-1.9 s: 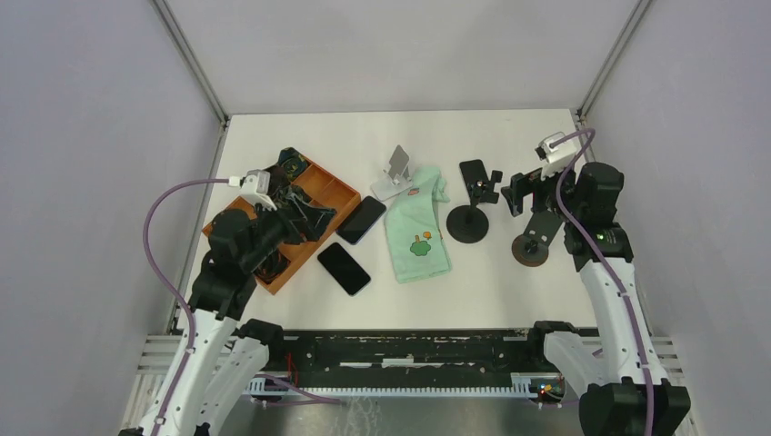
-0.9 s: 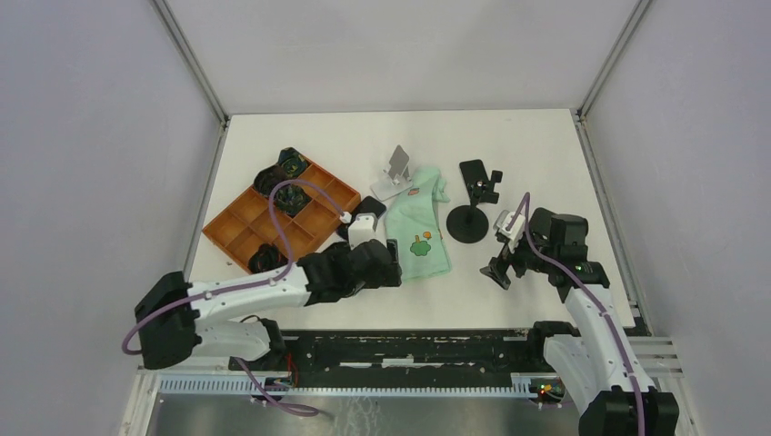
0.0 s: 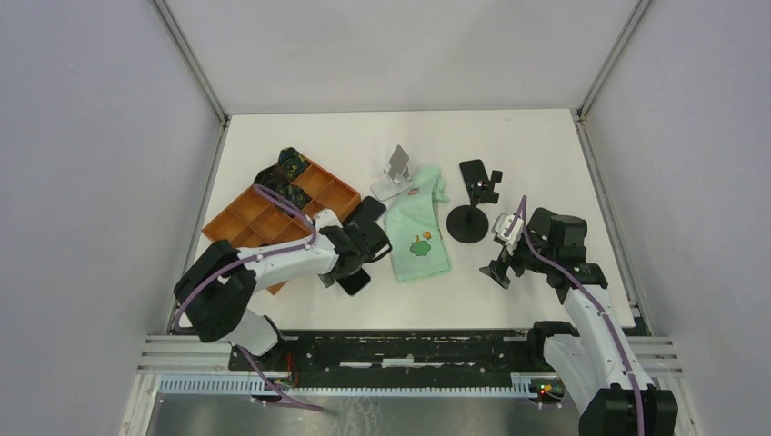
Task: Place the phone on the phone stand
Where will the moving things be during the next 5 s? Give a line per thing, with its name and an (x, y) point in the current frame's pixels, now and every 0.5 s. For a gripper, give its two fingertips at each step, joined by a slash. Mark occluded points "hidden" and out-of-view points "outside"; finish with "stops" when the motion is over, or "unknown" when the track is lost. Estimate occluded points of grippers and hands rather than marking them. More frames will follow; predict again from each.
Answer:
black smartphone: (345, 269) (345, 269) (345, 269) (343, 269) (342, 270) (343, 272) (356, 276) (384, 274) (411, 269) (432, 270) (442, 273)
robot's left gripper: (331, 273)/(358, 255) (333, 275)/(360, 258) (329, 281)/(355, 262) (326, 283)/(353, 264) (326, 284)/(353, 267) (329, 282)/(350, 269) (346, 285)/(369, 274) (371, 280)/(395, 272) (401, 270)/(425, 266) (422, 270)/(446, 273) (432, 273)/(455, 278)
robot's right gripper: (479, 268)/(494, 237) (479, 269)/(494, 237) (479, 269)/(493, 238) (479, 268)/(494, 237) (479, 268)/(493, 236) (479, 268)/(493, 236) (474, 272)/(486, 240) (464, 275)/(473, 246) (454, 258)/(466, 240) (448, 249)/(458, 246) (445, 249)/(451, 248)

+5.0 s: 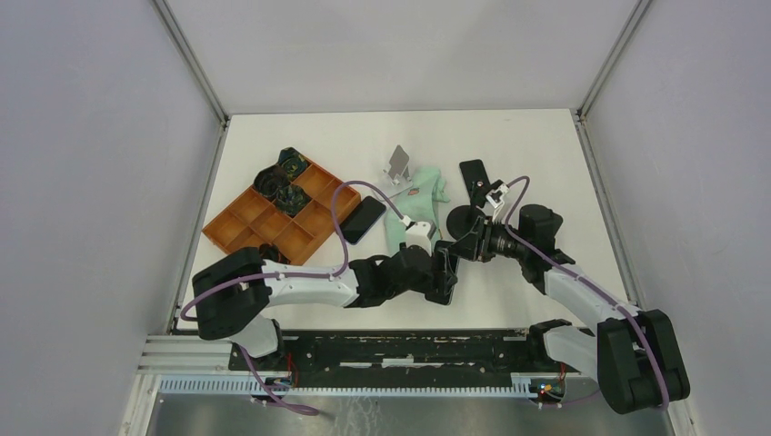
black smartphone: (442, 273) (456, 260) (470, 247) (498, 230) (528, 215) (542, 213) (544, 220) (543, 222) (541, 220) (543, 222) (548, 222)
robot's left gripper: (432, 273)/(456, 278) (430, 268)/(460, 276) (417, 255)/(444, 269) (406, 249)/(434, 263) (397, 250)/(426, 263) (387, 248)/(415, 260) stops
robot's right gripper: (446, 249)/(450, 248) (448, 249)/(449, 249) (467, 231)/(467, 230) (513, 205)/(514, 204) (542, 197)/(543, 196) (560, 187)/(562, 185) (551, 205)/(553, 204) (549, 200)/(551, 198) (548, 202)/(549, 200) (549, 206)/(552, 202) (549, 213)/(560, 201)

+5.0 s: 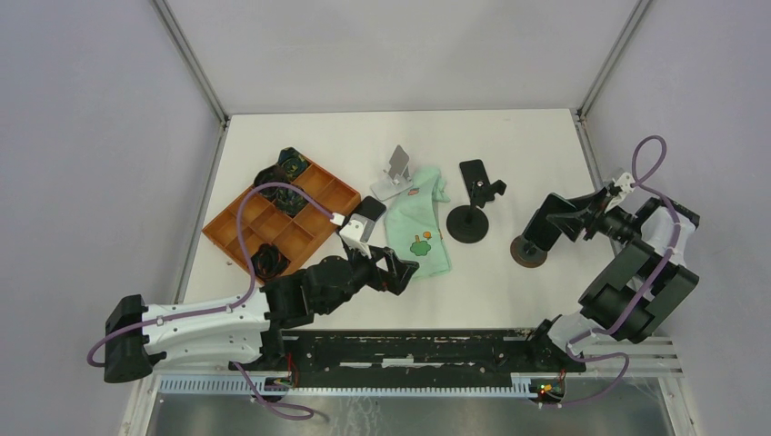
robot's left gripper: (388, 250)/(417, 263) (388, 250)/(417, 263) (385, 248)/(415, 260) (366, 242)/(400, 250) (343, 234)/(378, 237) (345, 228)/(376, 235) (352, 224)/(377, 235) (346, 218)/(373, 227) (340, 213)/(367, 221) (348, 218)/(373, 227) (347, 216)/(373, 227)
robot's right gripper: (549, 214)/(561, 200) (558, 206)/(578, 183) (559, 185)/(584, 157) (515, 184)/(541, 151) (486, 214)/(506, 181) (476, 257)/(489, 224) (474, 271)/(483, 237) stops

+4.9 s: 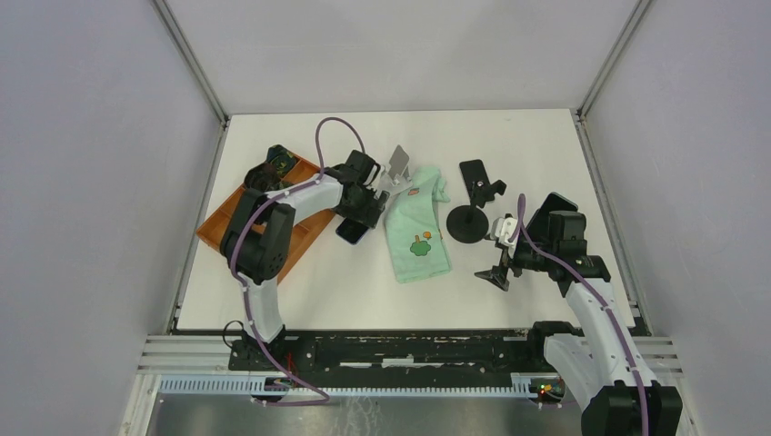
black smartphone with blue edge: (360, 219) (361, 219) (362, 220) (362, 223) (363, 237) (391, 244) (424, 255) (439, 261) (443, 262) (452, 265) (474, 258)
robot's left gripper: (347, 216)/(373, 227) (350, 216)/(375, 227) (351, 216)/(376, 227) (353, 217)/(375, 226) (348, 234)/(372, 241) (381, 238)/(406, 246) (412, 247)/(437, 259) (425, 253)/(450, 266) (431, 252)/(456, 266) (425, 246)/(453, 260) (447, 218)/(479, 233)
robot's right gripper: (475, 272)/(484, 238) (475, 272)/(484, 238) (475, 272)/(484, 237) (475, 272)/(484, 237) (473, 273)/(481, 238) (465, 274)/(473, 243) (461, 249)/(473, 237) (456, 246)/(464, 242) (453, 247)/(454, 247) (458, 251)/(459, 250) (480, 248)/(482, 247)

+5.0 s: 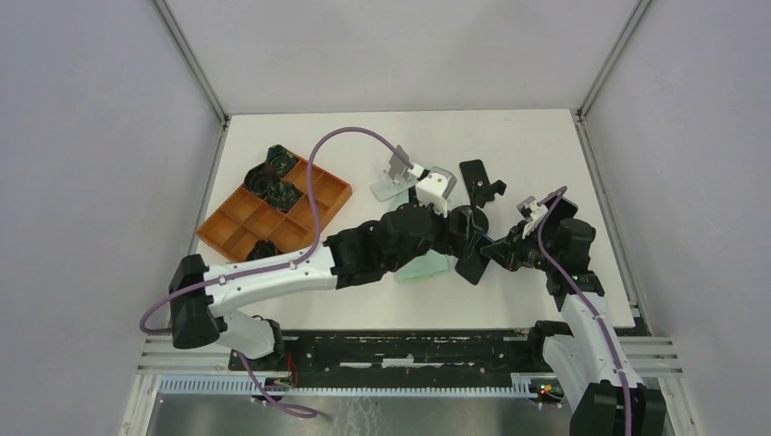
black clamp stand with round base: (472, 211) (472, 211) (472, 211) (472, 213) (475, 221) (458, 215) (419, 223) (380, 233) (364, 240) (361, 244) (363, 249)
robot's left gripper: (449, 215)/(481, 230) (457, 193)/(485, 200) (471, 195)/(490, 200) (475, 196)/(485, 199) (471, 189)/(480, 191) (452, 182)/(462, 184) (413, 191)/(422, 194) (373, 204)/(382, 206) (355, 210)/(364, 212) (352, 215)/(361, 217) (344, 215)/(364, 217)

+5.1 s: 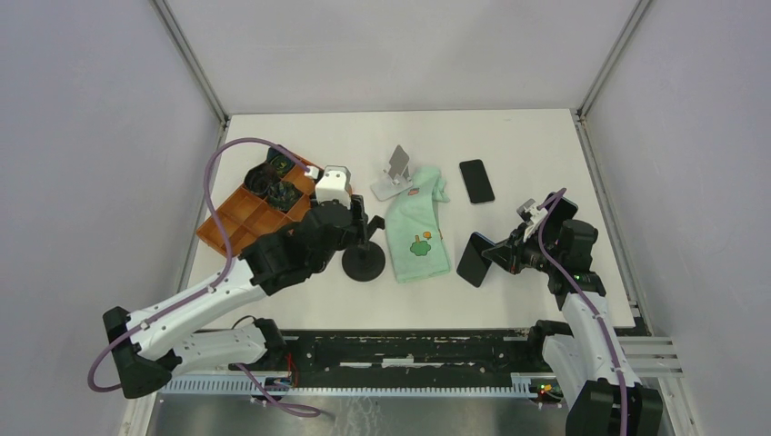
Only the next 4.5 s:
black smartphone with blue edge: (477, 259) (477, 259) (477, 259) (477, 259) (477, 259) (476, 256) (474, 254) (463, 247) (431, 232) (418, 232)
robot's left gripper: (344, 214)/(366, 216) (344, 221)/(366, 221) (349, 235)/(366, 230) (358, 239)/(369, 237) (360, 236)/(370, 236) (357, 230)/(365, 232) (348, 226)/(373, 232) (355, 213)/(378, 225) (379, 217)/(401, 241) (400, 228)/(415, 253)
robot's right gripper: (483, 250)/(485, 249) (483, 250)/(485, 249) (483, 250)/(485, 249) (483, 250)/(485, 249) (483, 250)/(485, 249) (483, 251)/(484, 249) (481, 255)/(482, 253) (469, 240)/(470, 237) (435, 221)/(435, 217) (423, 222)/(422, 219)

